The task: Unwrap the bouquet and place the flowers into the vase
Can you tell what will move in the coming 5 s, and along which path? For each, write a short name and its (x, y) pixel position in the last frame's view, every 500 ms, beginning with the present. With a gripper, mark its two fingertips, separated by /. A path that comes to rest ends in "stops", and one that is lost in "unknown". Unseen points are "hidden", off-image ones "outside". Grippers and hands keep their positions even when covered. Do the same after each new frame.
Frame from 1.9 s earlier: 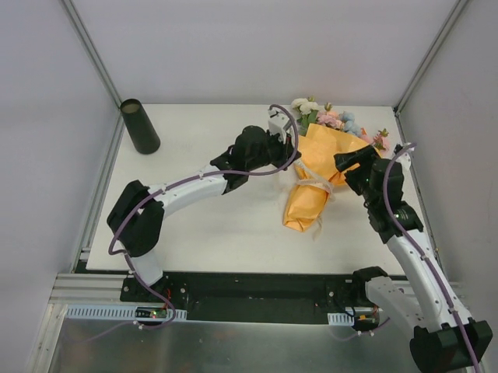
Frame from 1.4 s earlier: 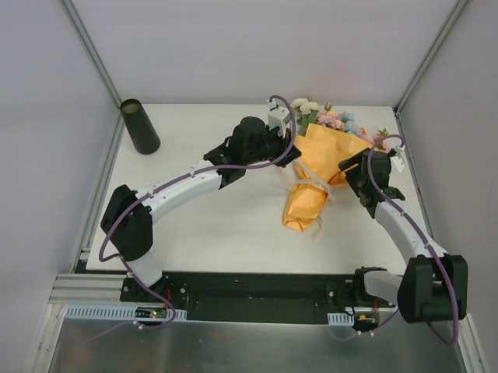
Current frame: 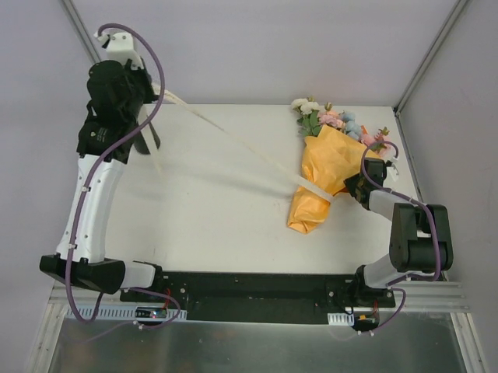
cream ribbon: (222, 142) (168, 171) (156, 180) (168, 188) (173, 191) stops
orange wrapping paper: (328, 172) (328, 173) (328, 172) (327, 172) (326, 172) (326, 172) (325, 173) (322, 173) (321, 173) (317, 173) (314, 174)
robot's left gripper: (148, 75)/(149, 75) (64, 83)/(65, 82) (124, 136)/(124, 135) (141, 179)/(154, 167) (158, 180)/(179, 164) (182, 194)/(206, 188) (184, 196)/(207, 192) (188, 198)/(210, 194) (208, 183)/(227, 174) (247, 171)/(269, 172) (249, 179)/(262, 179)
robot's right gripper: (347, 182)/(348, 183) (346, 182)/(347, 183) (345, 181)/(347, 183) (349, 167)/(353, 173) (345, 169)/(353, 180) (327, 175)/(335, 186) (288, 148)/(297, 156) (268, 151)/(282, 160) (288, 145)/(307, 157) (305, 147)/(324, 159) (299, 159)/(316, 169)

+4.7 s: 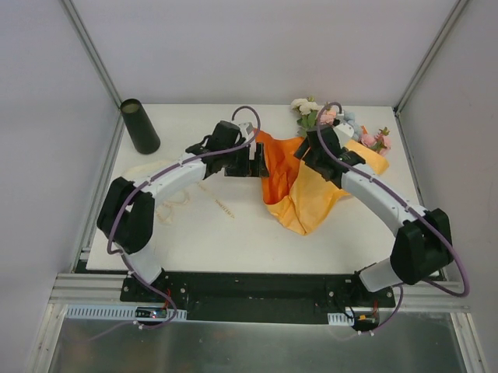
robot's left gripper: (247, 174)/(269, 175) (253, 181)/(255, 181) (255, 182)/(255, 182) (255, 182)/(256, 182) (255, 184)/(256, 184) (248, 188)/(249, 188) (239, 183)/(254, 180) (270, 169)/(287, 170) (274, 171)/(292, 174) (282, 169)/(300, 174) (297, 188)/(311, 193)
robot's right gripper: (301, 153)/(319, 163) (309, 144)/(324, 154) (310, 132)/(326, 142) (312, 137)/(328, 145) (328, 144)/(328, 145) (376, 159)/(376, 159) (378, 176)/(382, 179) (361, 166)/(368, 171) (361, 158)/(369, 165) stops

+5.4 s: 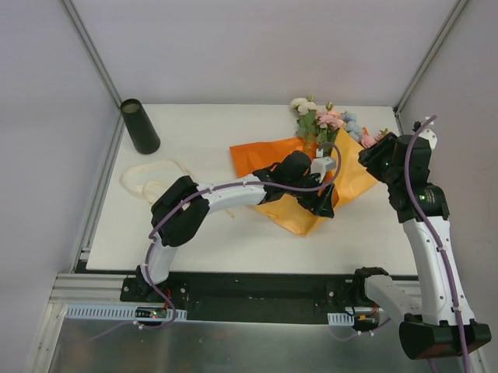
orange wrapping paper: (307, 176) (307, 179) (310, 182) (323, 186) (323, 187) (321, 189) (321, 195) (323, 205) stops
robot's left gripper: (323, 206)/(334, 215) (329, 220)/(338, 231) (319, 232)/(328, 246) (285, 180)/(302, 188) (279, 181)/(293, 184) (276, 215)/(288, 221) (259, 226)/(273, 233) (242, 220)/(259, 227) (240, 216)/(258, 221) (237, 172)/(264, 186) (212, 179)/(236, 199)
robot's right gripper: (362, 153)/(371, 160) (358, 152)/(367, 159) (347, 175)/(354, 182) (359, 196)/(366, 204) (363, 198)/(370, 207) (360, 160)/(367, 170) (352, 174)/(358, 183) (361, 190)/(368, 199) (360, 198)/(367, 206) (352, 173)/(358, 181) (309, 161)/(316, 166)

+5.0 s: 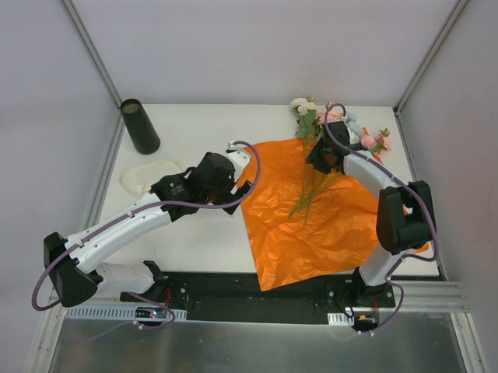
white rose stem: (306, 136) (306, 136) (306, 136) (306, 132) (291, 121) (266, 121) (255, 126) (248, 118) (179, 55) (114, 10) (94, 18)
robot's left gripper: (212, 178)/(235, 198) (204, 173)/(230, 192) (198, 170)/(224, 188) (210, 182)/(235, 197) (226, 175)/(249, 179) (248, 157)/(265, 159) (264, 150)/(266, 150) (255, 149)/(257, 149) (180, 82)/(181, 82) (117, 22)/(119, 22) (102, 44)/(104, 43)
robot's right gripper: (308, 161)/(315, 166) (303, 165)/(311, 168) (305, 170)/(308, 171) (301, 164)/(302, 165) (290, 160)/(290, 160) (268, 178)/(268, 178) (259, 187)/(260, 187) (257, 187)/(268, 186) (266, 189)/(282, 187) (276, 188)/(291, 183) (278, 187)/(294, 181)

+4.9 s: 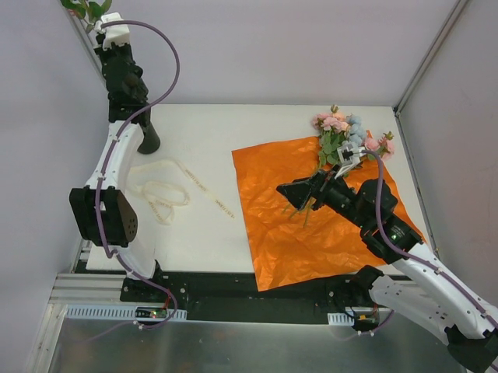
white rose stem: (93, 12) (102, 63) (100, 94) (103, 99) stops
blue flower stem: (342, 155) (342, 155) (342, 155) (342, 155) (342, 155) (342, 155) (342, 155) (342, 153) (335, 148) (284, 132) (238, 135)
robot's left gripper: (100, 38)/(102, 38) (118, 77)/(122, 77) (110, 107)/(141, 102) (159, 128)/(182, 124) (205, 181)/(225, 178) (203, 186)/(224, 184) (204, 187)/(224, 185) (204, 187)/(224, 185) (203, 185)/(223, 183) (214, 173)/(230, 170) (240, 161)/(247, 158)
robot's right gripper: (278, 187)/(294, 181) (284, 180)/(303, 181) (289, 176)/(309, 183) (298, 180)/(317, 189) (316, 184)/(327, 191) (325, 180)/(330, 185) (324, 175)/(328, 179) (324, 178)/(325, 180) (328, 167)/(328, 167) (288, 160)/(288, 160) (245, 180)/(245, 180)

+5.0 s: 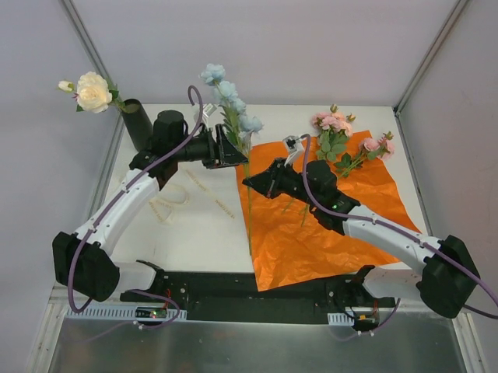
white rose stem: (100, 99) (102, 99) (101, 99) (102, 99) (102, 99) (101, 99) (89, 99) (91, 98) (99, 99) stops
blue flower stem: (237, 135) (234, 133) (167, 70) (117, 34) (112, 36) (114, 55) (130, 60) (108, 66) (105, 67) (112, 63) (109, 65)
robot's left gripper: (240, 161)/(247, 158) (244, 154)/(245, 154) (180, 97)/(181, 97) (117, 37)/(118, 37) (117, 40)/(119, 40) (124, 74)/(126, 74) (118, 103)/(147, 98) (147, 125)/(175, 121) (188, 158)/(211, 158) (200, 184)/(219, 182) (198, 183)/(218, 181)
robot's right gripper: (245, 180)/(245, 180) (237, 183)/(250, 179) (261, 177)/(280, 176) (270, 179)/(291, 176) (273, 180)/(295, 176) (283, 176)/(306, 177) (299, 174)/(323, 183) (307, 174)/(326, 186) (322, 180)/(329, 186) (314, 180)/(319, 184) (312, 183)/(315, 185)

